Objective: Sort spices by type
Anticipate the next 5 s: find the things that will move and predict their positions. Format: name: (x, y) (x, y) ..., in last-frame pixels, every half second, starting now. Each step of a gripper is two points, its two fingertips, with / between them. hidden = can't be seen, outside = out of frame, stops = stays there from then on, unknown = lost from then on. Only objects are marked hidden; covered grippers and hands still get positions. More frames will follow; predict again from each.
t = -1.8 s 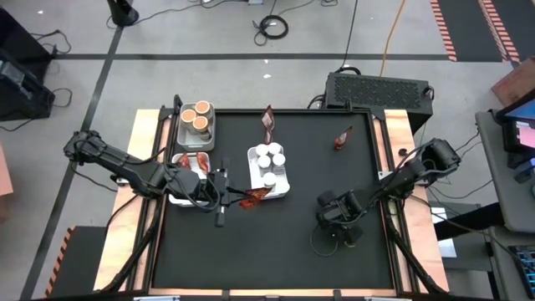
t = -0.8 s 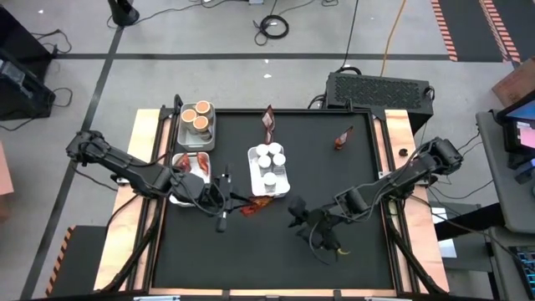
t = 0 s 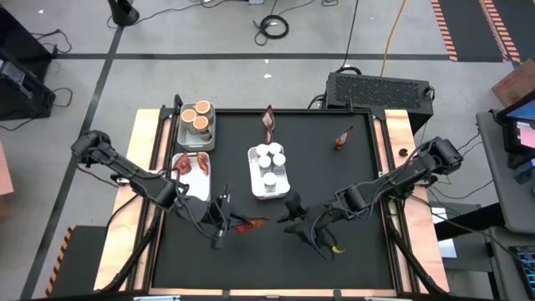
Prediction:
orange-red spice pouch: (250, 224) (252, 231) (247, 222) (246, 222) (235, 207) (225, 191) (215, 175) (202, 159) (199, 162) (201, 175) (203, 178)
left gripper: (252, 222)/(251, 225) (250, 228)/(250, 231) (245, 221)/(245, 223) (243, 221)/(243, 223) (232, 206)/(233, 208) (221, 192)/(223, 194) (210, 177)/(212, 179) (199, 158)/(202, 160) (196, 161)/(199, 164) (200, 174)/(202, 176) (200, 178)/(203, 180)
right gripper: (277, 222)/(283, 232) (273, 224)/(278, 237) (279, 232)/(280, 236) (283, 240)/(283, 243) (278, 230)/(280, 236) (274, 220)/(277, 229) (269, 210)/(273, 222) (269, 208)/(272, 219) (270, 205)/(272, 216) (271, 200)/(273, 212) (271, 199)/(273, 211)

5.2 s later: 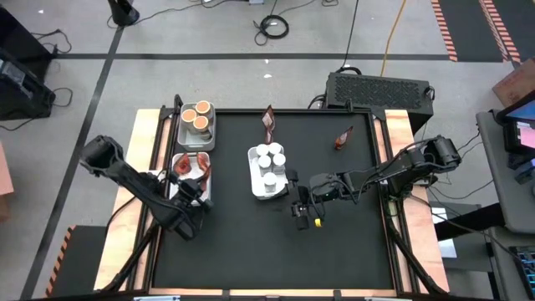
left gripper: (201, 180)/(203, 181) (200, 180)/(204, 182) (195, 178)/(207, 185) (193, 175)/(210, 186) (196, 170)/(213, 182) (216, 149)/(226, 162) (260, 115)/(257, 129) (266, 131)/(275, 140) (264, 136)/(279, 141) (265, 136)/(278, 141) (255, 134)/(264, 138)
right gripper: (272, 199)/(273, 211) (272, 199)/(273, 211) (272, 199)/(273, 211) (272, 199)/(273, 211) (274, 195)/(276, 207) (288, 183)/(289, 194) (305, 181)/(306, 192) (307, 182)/(308, 193) (310, 183)/(311, 194) stops

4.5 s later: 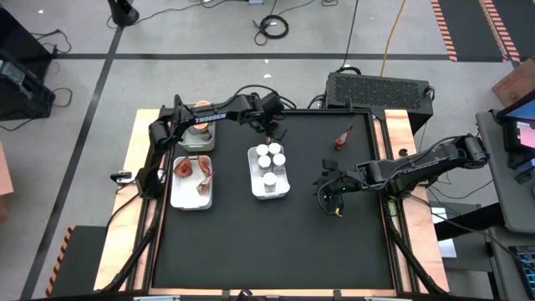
dark red labelled spice pouch: (268, 135) (258, 132) (248, 130) (237, 137) (240, 187) (242, 209) (240, 215) stops
left gripper: (265, 136)/(278, 141) (255, 134)/(264, 138) (244, 132)/(250, 134) (232, 138)/(235, 140) (237, 186)/(239, 189) (240, 208)/(242, 211) (239, 214)/(240, 216) (239, 211)/(239, 217) (241, 207)/(239, 216) (242, 202)/(238, 215) (237, 188)/(231, 201)

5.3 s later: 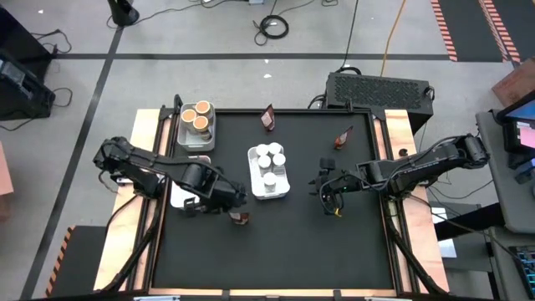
left gripper: (237, 197)/(227, 212) (245, 207)/(234, 220) (246, 208)/(235, 221) (247, 210)/(237, 222) (247, 211)/(237, 222) (247, 212)/(237, 222) (246, 210)/(235, 220) (247, 211)/(234, 218) (249, 213)/(233, 215) (250, 215)/(234, 214) (251, 211)/(236, 208)

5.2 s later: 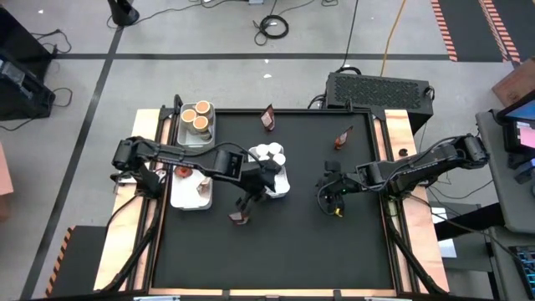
left gripper: (252, 209)/(237, 205) (248, 210)/(234, 216) (233, 199)/(225, 211) (235, 196)/(229, 208) (237, 192)/(232, 206) (242, 207)/(235, 221) (246, 212)/(239, 226) (247, 217)/(242, 228) (247, 221)/(244, 225) (245, 221)/(244, 224) (227, 212)/(226, 216)
right gripper: (315, 185)/(316, 196) (308, 186)/(310, 197) (284, 210)/(288, 217) (275, 210)/(278, 218) (266, 210)/(267, 218) (257, 213)/(259, 222) (252, 214)/(252, 223) (252, 214)/(252, 223) (252, 215)/(253, 225) (258, 218)/(259, 227) (265, 218)/(268, 229)

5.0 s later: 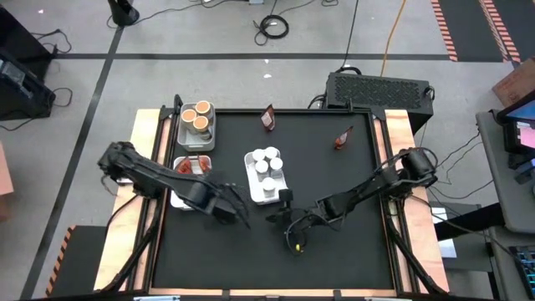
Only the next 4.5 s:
dark red labelled spice pouch: hidden hidden (197, 190) hidden hidden hidden hidden hidden (184, 188) (183, 187)
left gripper: (226, 212)/(224, 215) (198, 199)/(196, 203) (189, 191)/(187, 195) (185, 191)/(183, 195) (185, 192)/(183, 195) (186, 192)/(184, 196) (187, 190)/(182, 198) (189, 187)/(183, 199) (195, 179)/(188, 195) (208, 171)/(203, 187)
right gripper: (266, 218)/(268, 229) (271, 224)/(273, 231) (271, 229)/(272, 232) (270, 229)/(270, 232) (269, 228)/(268, 230) (268, 226)/(267, 229) (268, 224)/(267, 227) (267, 221)/(266, 224) (265, 214)/(263, 216) (266, 210)/(264, 212)

